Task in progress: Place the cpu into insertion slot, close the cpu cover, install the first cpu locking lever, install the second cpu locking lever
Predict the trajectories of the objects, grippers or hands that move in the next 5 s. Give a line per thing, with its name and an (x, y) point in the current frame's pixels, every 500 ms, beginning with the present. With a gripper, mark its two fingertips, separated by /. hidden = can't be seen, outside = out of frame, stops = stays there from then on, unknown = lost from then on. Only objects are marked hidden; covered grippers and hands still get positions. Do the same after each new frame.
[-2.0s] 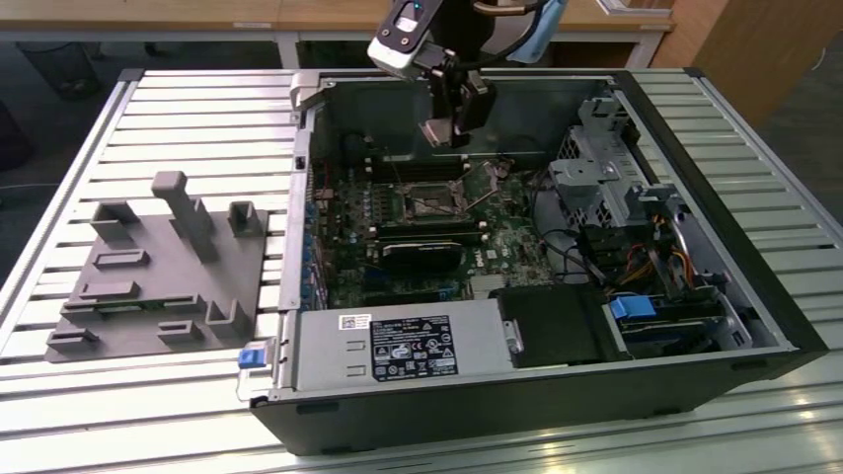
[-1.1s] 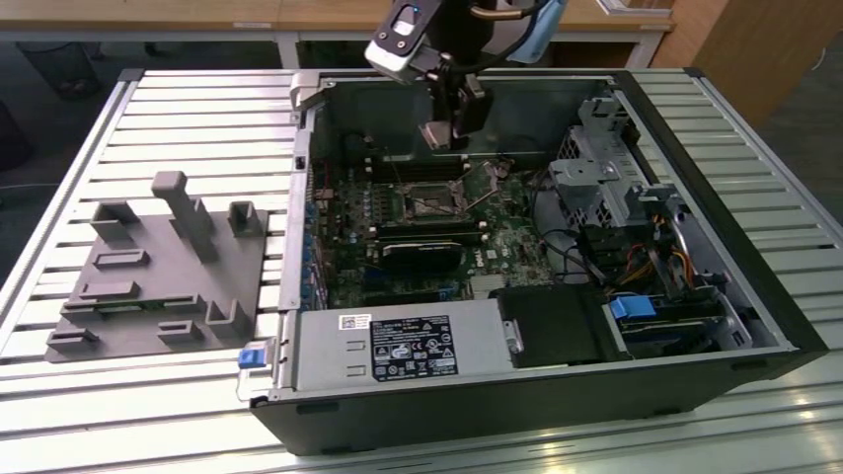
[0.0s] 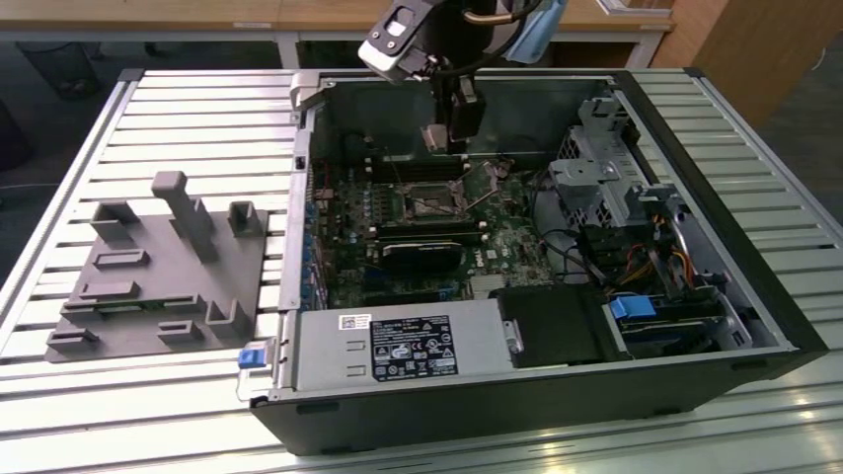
square silver CPU: (441, 137) (441, 139) (441, 141) (441, 146) (441, 151) (441, 154) (441, 156) stops
gripper: (454, 167)/(444, 142) (454, 169)/(444, 143) (453, 171)/(445, 146) (452, 176)/(446, 150) (451, 181)/(445, 155) (451, 183)/(445, 158) stops

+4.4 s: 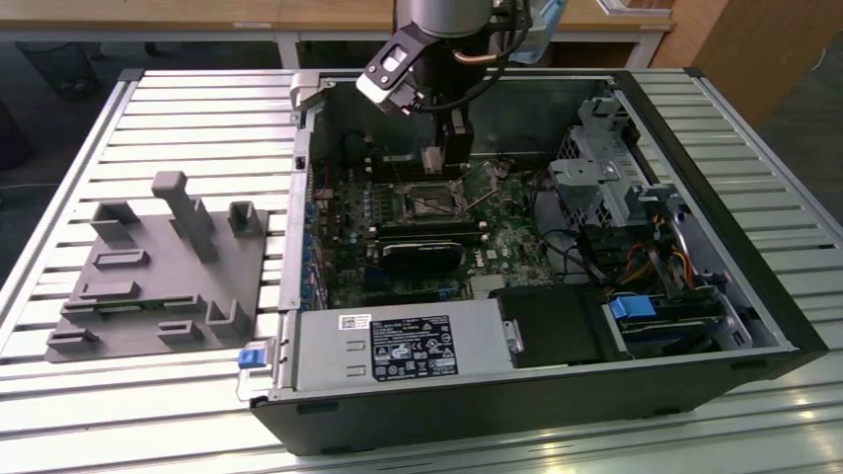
square silver CPU: (441, 159) (441, 161) (441, 162) (440, 163) (440, 164) (440, 165) (439, 167) (439, 168) (439, 170) (439, 173) (437, 177)

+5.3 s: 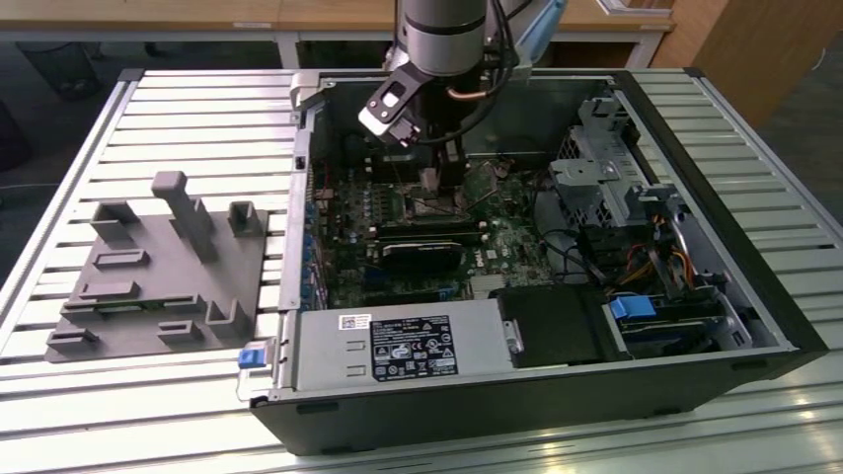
square silver CPU: (437, 180) (437, 184) (437, 188) (437, 190) (436, 192) (435, 193) stops
gripper: (446, 206)/(441, 181) (446, 209)/(440, 185) (445, 212)/(440, 188) (444, 214)/(439, 190) (443, 215)/(438, 191) (442, 216)/(437, 192) (440, 218)/(435, 194) stops

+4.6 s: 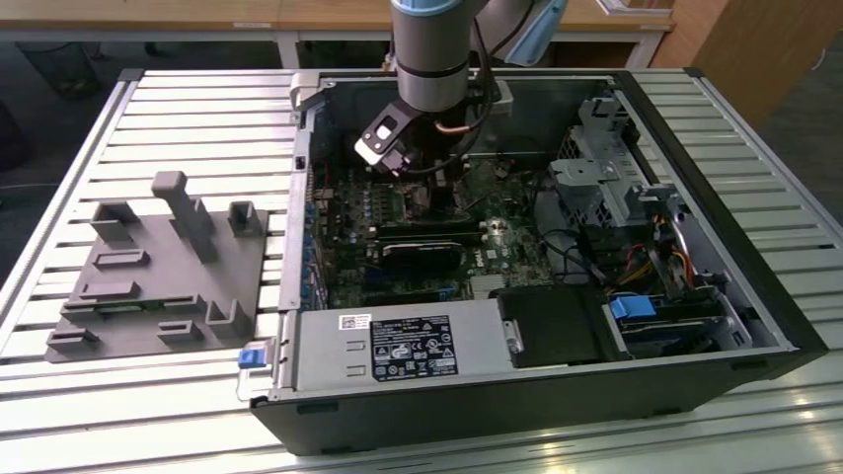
gripper: (438, 223)/(434, 199) (438, 224)/(433, 200) (438, 224)/(434, 200) (438, 224)/(433, 200) (438, 225)/(433, 198) (438, 224)/(433, 197) (439, 222)/(433, 195) (439, 219)/(434, 192) (438, 214)/(434, 195) (437, 210)/(435, 199) (436, 204)/(436, 203)

